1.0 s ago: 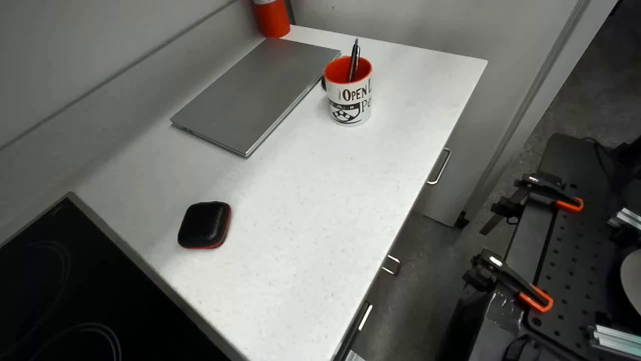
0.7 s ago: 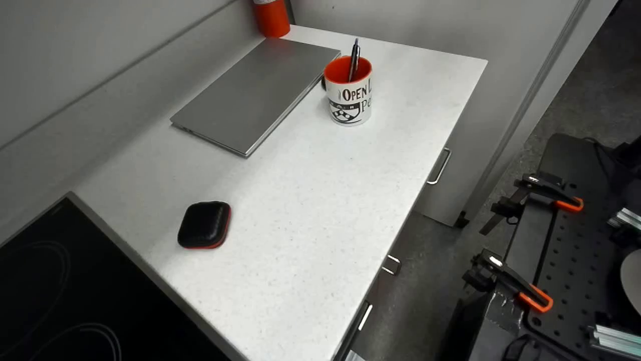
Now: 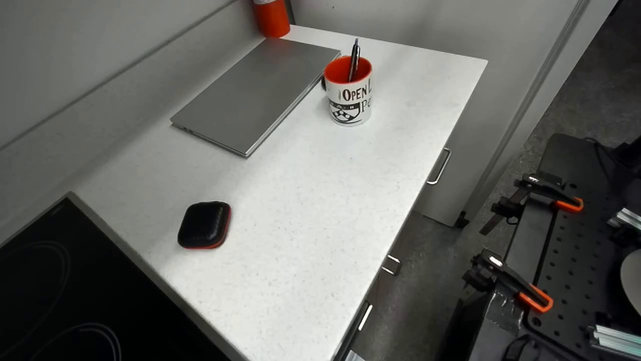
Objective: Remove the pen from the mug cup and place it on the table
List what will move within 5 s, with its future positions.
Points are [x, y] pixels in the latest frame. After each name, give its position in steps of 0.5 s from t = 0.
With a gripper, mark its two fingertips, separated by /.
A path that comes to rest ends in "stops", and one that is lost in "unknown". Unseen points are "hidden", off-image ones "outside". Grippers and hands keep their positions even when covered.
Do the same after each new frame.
black robot gripper: outside outside outside [361, 49]/[392, 28] [342, 66]/[377, 47] [337, 67]/[373, 51] [337, 66]/[373, 50] [337, 66]/[373, 50] [338, 63]/[375, 48] [339, 59]/[376, 46] [334, 50]/[373, 43]

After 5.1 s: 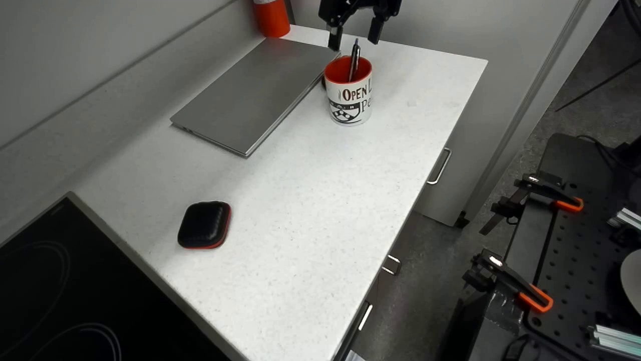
black pen: [352, 76] [352, 76] [357, 70] [356, 48] [346, 16] [335, 72] [324, 128] [316, 173] [316, 176] stops
black robot gripper: [334, 49]/[373, 42] [346, 53]/[361, 51] [350, 49]/[358, 46] [350, 36]/[358, 34] outside outside outside [291, 141]/[301, 134] [279, 141]/[297, 127] [266, 141]/[293, 120] [257, 140]/[290, 115]

